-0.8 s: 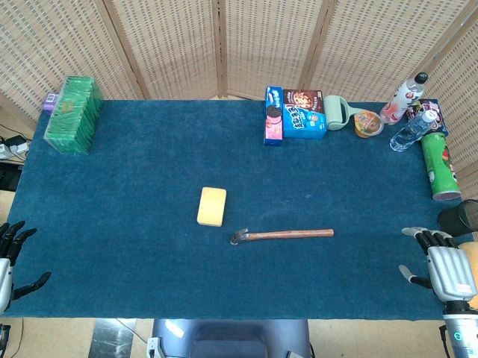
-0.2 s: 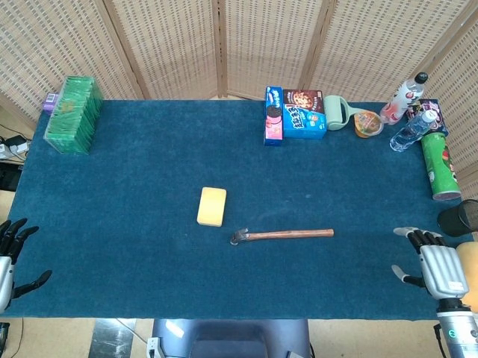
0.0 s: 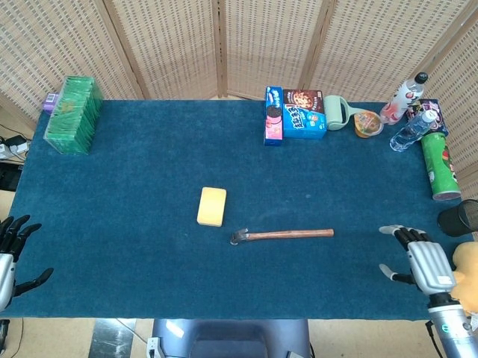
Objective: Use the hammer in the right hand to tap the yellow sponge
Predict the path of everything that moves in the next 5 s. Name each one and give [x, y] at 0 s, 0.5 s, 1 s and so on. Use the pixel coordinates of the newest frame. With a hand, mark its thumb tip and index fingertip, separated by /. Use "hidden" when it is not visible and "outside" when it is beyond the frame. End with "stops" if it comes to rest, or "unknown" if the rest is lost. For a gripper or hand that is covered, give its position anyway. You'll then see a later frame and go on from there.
claw hammer with wooden handle: [280, 235] [280, 235] [280, 235] [280, 235] [279, 239] [278, 236] [262, 218] [251, 207] [252, 215] [251, 216] [254, 214]
left robot hand: [53, 269]/[41, 225] [61, 263]/[52, 218] [54, 261]/[44, 216] [43, 258]/[31, 214] [28, 260]/[12, 216] [18, 264]/[1, 222] [32, 262]/[16, 217] [33, 260]/[18, 216] [31, 259]/[15, 215] [32, 258]/[17, 214] [34, 258]/[20, 215]
right robot hand: [380, 266]/[380, 229] [326, 257]/[317, 225] [300, 249]/[291, 224] [282, 247]/[276, 228] [273, 245]/[272, 233] [261, 239]/[267, 231] [257, 224]/[268, 216] [248, 213]/[260, 206] [243, 220]/[250, 212] [239, 220]/[246, 212] [241, 217]/[250, 208]

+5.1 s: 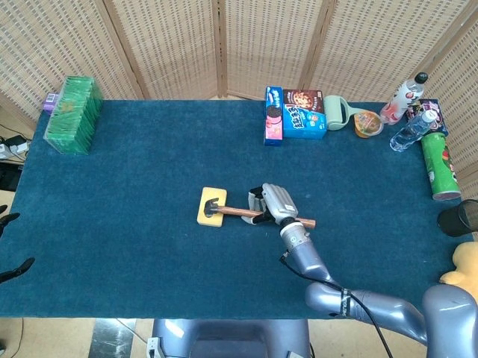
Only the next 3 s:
claw hammer with wooden handle: [257, 215] [258, 217] [285, 213] [301, 217] [305, 220] [304, 218] [304, 216]
left robot hand: [34, 258]/[19, 215] [33, 258]/[19, 214] [40, 259]/[27, 214] [42, 260]/[29, 216] [42, 261]/[29, 217] [40, 264]/[27, 219] [37, 267]/[24, 228]
right robot hand: [243, 218]/[252, 209] [244, 222]/[251, 213] [269, 216]/[279, 208] [285, 220]/[295, 211] [293, 225]/[295, 200] [309, 219]/[309, 196] [352, 223]/[357, 219]

